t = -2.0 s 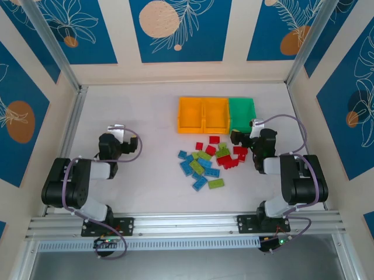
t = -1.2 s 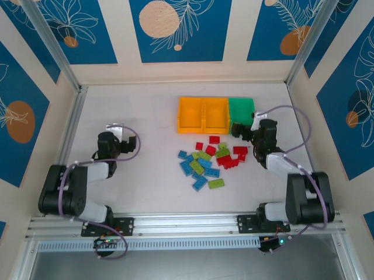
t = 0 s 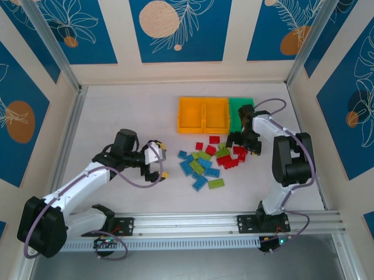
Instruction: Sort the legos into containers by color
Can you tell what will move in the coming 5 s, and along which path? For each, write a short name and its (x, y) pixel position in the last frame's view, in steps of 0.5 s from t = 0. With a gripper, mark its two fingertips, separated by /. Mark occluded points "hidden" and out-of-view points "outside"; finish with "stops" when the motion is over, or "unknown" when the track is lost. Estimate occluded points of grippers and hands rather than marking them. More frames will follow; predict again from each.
long red lego brick: (240, 150) (241, 150) hidden (240, 121) hidden hidden hidden hidden (240, 121) stops
small green lego brick: (222, 146) (222, 146) (222, 146) (222, 146) (222, 146) (222, 146) (222, 146) hidden (214, 118) (217, 118) (217, 118)
robot's left gripper: (166, 151)/(168, 173) (166, 151)/(169, 173) (163, 146)/(168, 168) (160, 142)/(166, 163) (162, 145)/(167, 166) (164, 147)/(168, 169) (164, 147)/(168, 169) (163, 145)/(168, 167) (156, 135)/(169, 150) (173, 143)/(184, 145) (177, 150)/(187, 151)
robot's right gripper: (231, 148)/(251, 153) (234, 151)/(247, 152) (240, 115)/(252, 120) (235, 107)/(249, 116) (229, 120)/(246, 126) (218, 145)/(230, 143) (219, 145)/(226, 144) (222, 125)/(229, 125) (211, 110)/(220, 111) (223, 103)/(237, 106) (222, 118)/(238, 122)

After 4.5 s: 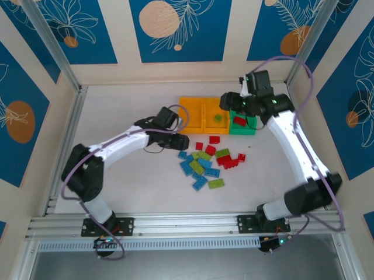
small blue lego brick: (182, 155) (181, 156) (179, 158) (178, 157) (181, 152) (187, 136) (194, 117) stops
small red lego brick: (241, 157) (241, 157) (241, 157) (241, 157) (241, 157) (241, 157) (241, 157) (241, 157) (241, 157) (242, 135) (242, 112)
robot's left gripper: (173, 143)/(185, 145) (177, 150)/(187, 151) (175, 154)/(186, 155) (168, 160)/(181, 159) (176, 158)/(181, 157) (195, 101)/(201, 101) (190, 103)/(200, 103) (179, 105)/(191, 108) (171, 123)/(185, 131) (170, 120)/(189, 132) (171, 125)/(188, 137)
robot's right gripper: (223, 103)/(238, 106) (222, 118)/(238, 122) (222, 118)/(238, 122) (222, 117)/(237, 121) (222, 116)/(237, 121) (225, 117)/(239, 122) (228, 121)/(244, 127) (237, 145)/(251, 155) (235, 153)/(246, 159) (241, 145)/(247, 149) (238, 110)/(246, 114)

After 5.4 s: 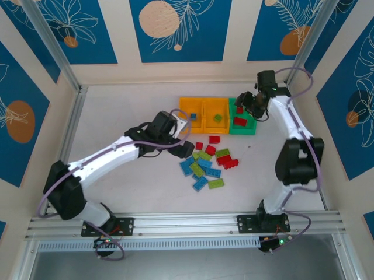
long blue lego brick: (186, 168) (186, 168) (186, 168) (185, 168) (181, 167) (177, 165) (176, 157) (193, 111) hidden hidden (185, 108)
robot's left gripper: (173, 139)/(190, 149) (182, 156)/(197, 160) (179, 164)/(189, 166) (176, 168)/(183, 169) (163, 158)/(174, 159) (169, 164)/(181, 163) (175, 155)/(180, 155) (190, 107)/(195, 107) (184, 103)/(194, 104) (148, 114)/(167, 129) (154, 133)/(168, 152)
robot's right gripper: (238, 105)/(248, 112) (229, 130)/(241, 136) (221, 141)/(233, 146) (220, 142)/(233, 147) (219, 142)/(232, 147) (219, 142)/(232, 147) (219, 140)/(232, 145) (219, 138)/(232, 143) (216, 139)/(229, 143) (193, 167)/(209, 161) (197, 171)/(202, 168)

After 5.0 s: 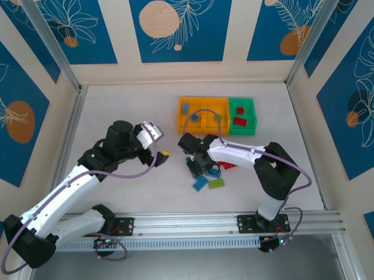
long green lego brick: (197, 170) hidden hidden (215, 113) stops
long blue lego brick: (192, 163) (192, 163) (192, 163) (192, 163) (192, 163) (192, 164) (191, 165) (196, 119) (190, 116) stops
robot's left gripper: (154, 133)/(168, 152) (164, 130)/(177, 148) (164, 135)/(181, 144) (160, 140)/(178, 145) (145, 136)/(164, 141) (144, 136)/(163, 142) (144, 136)/(163, 142) (147, 137)/(166, 143) (156, 144)/(174, 149) (179, 148)/(194, 154) (190, 151)/(199, 157)
robot's right gripper: (197, 171)/(202, 168) (223, 123)/(229, 123) (215, 111)/(227, 113) (198, 149)/(211, 147) (186, 163)/(195, 159) (186, 161)/(192, 158) (188, 165)/(192, 162) (195, 113)/(199, 112) (188, 103)/(198, 102) (215, 132)/(227, 132) (221, 148)/(234, 150)

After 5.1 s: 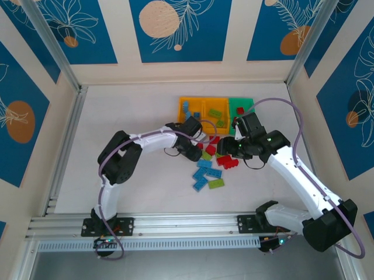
long red lego brick: (231, 164) (231, 164) (231, 164) (231, 164) (231, 164) (231, 164) (235, 163) (238, 161) (242, 160) (242, 137) (241, 120)
robot's left gripper: (190, 153)/(197, 158) (195, 144)/(200, 148) (217, 109)/(224, 114) (211, 107)/(218, 113) (180, 115)/(188, 121) (178, 122)/(186, 129) (179, 123)/(188, 129) (179, 123)/(188, 129) (180, 124)/(189, 132) (181, 128)/(192, 137) (179, 130)/(193, 139)
robot's right gripper: (220, 149)/(233, 151) (222, 138)/(234, 142) (228, 136)/(240, 140) (232, 143)/(245, 150) (228, 158)/(239, 166) (228, 161)/(235, 167) (234, 162)/(244, 171) (238, 160)/(247, 170) (245, 154)/(248, 158) (249, 103)/(253, 106) (245, 107)/(255, 115)

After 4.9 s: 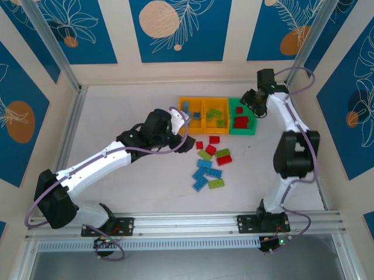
long red lego brick: (224, 160) (224, 160) (225, 157) (231, 142) (236, 127) (241, 116) stops
robot's left gripper: (179, 129)/(193, 139) (180, 132)/(197, 142) (178, 133)/(196, 143) (179, 133)/(196, 143) (179, 132)/(197, 141) (179, 143)/(197, 149) (193, 153)/(212, 161) (194, 160)/(210, 166) (192, 161)/(203, 165) (185, 104)/(197, 105) (184, 100)/(200, 103)
robot's right gripper: (244, 103)/(253, 109) (226, 145)/(240, 148) (216, 159)/(232, 158) (219, 162)/(231, 161) (237, 110)/(249, 114) (236, 101)/(252, 108) (238, 126)/(253, 134) (236, 127)/(251, 136) (234, 127)/(249, 134) stops

